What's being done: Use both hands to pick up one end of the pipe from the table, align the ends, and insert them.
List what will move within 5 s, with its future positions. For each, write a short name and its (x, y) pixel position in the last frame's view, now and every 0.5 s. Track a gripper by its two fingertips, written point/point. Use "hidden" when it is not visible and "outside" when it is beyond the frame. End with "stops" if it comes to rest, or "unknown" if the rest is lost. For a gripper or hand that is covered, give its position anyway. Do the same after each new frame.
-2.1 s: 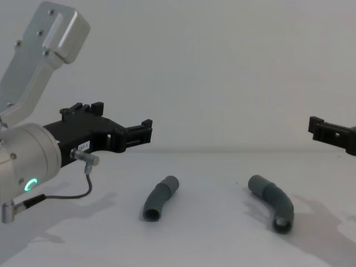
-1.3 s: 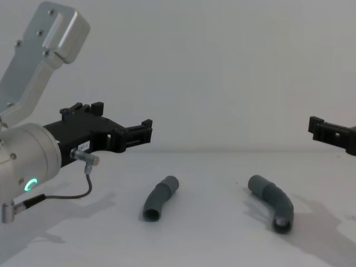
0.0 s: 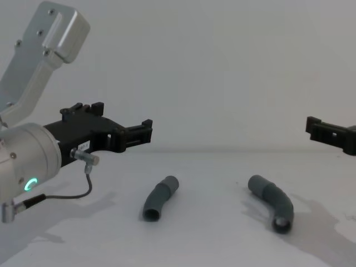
left gripper: (149, 131)/(99, 111) (156, 137)/(107, 122) (175, 156)/(130, 145) (188, 184)/(152, 174) (183, 191)/(151, 180) (188, 189)/(157, 180) (190, 192)/(159, 182) (190, 195)/(159, 184) (189, 196)/(159, 185) (187, 195)/(160, 185) (181, 193)/(164, 187)
right gripper: (309, 127)/(355, 112) (275, 134)/(326, 124) (256, 151)/(305, 140) (248, 164)/(294, 153) (240, 174)/(283, 165) (241, 187)/(280, 176) (247, 194)/(284, 183) (252, 195)/(286, 185) (259, 194)/(282, 186) (266, 193)/(277, 187) (267, 193)/(277, 187)

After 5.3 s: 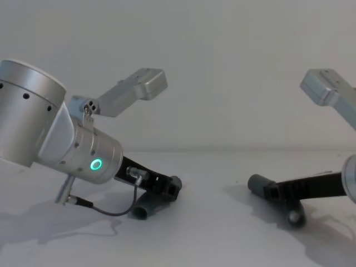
gray hose with white connector: (158, 195) (158, 195) (158, 195) (165, 180) (171, 158) (177, 139) (183, 124) (188, 111) (193, 103) (196, 101) (197, 102)
gray corrugated hose: (281, 198) (281, 198) (281, 198) (288, 183) (306, 153) (316, 129) (321, 108) (321, 101) (313, 105) (299, 107) (298, 116)
left gripper: (177, 192)/(167, 187) (177, 192)/(167, 187) (177, 192)/(167, 187) (184, 180)/(174, 174) (190, 160)/(179, 148) (194, 145)/(185, 129) (196, 132)/(193, 113) (199, 122)/(200, 102) (203, 115)/(208, 95) (205, 114)/(214, 94) (205, 115)/(216, 94)
right gripper: (267, 193)/(277, 187) (267, 193)/(277, 187) (267, 193)/(277, 187) (273, 178)/(284, 171) (291, 149)/(302, 138) (302, 128)/(312, 113) (308, 111)/(316, 92) (307, 107)/(314, 87) (299, 111)/(304, 91) (284, 113)/(288, 93) (283, 122)/(286, 102)

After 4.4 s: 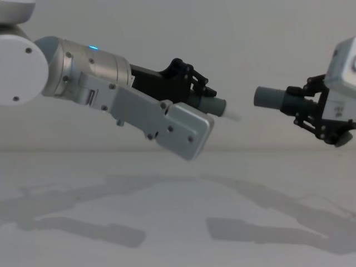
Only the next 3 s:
gray corrugated hose: (299, 105) (298, 114) (297, 120) (292, 118) (286, 119) (280, 120) (277, 118)
right gripper: (284, 111)/(289, 91) (283, 120)/(287, 100) (281, 127)/(285, 107) (276, 126)/(280, 105) (270, 127)/(273, 106) (263, 126)/(267, 105) (260, 124)/(264, 103)

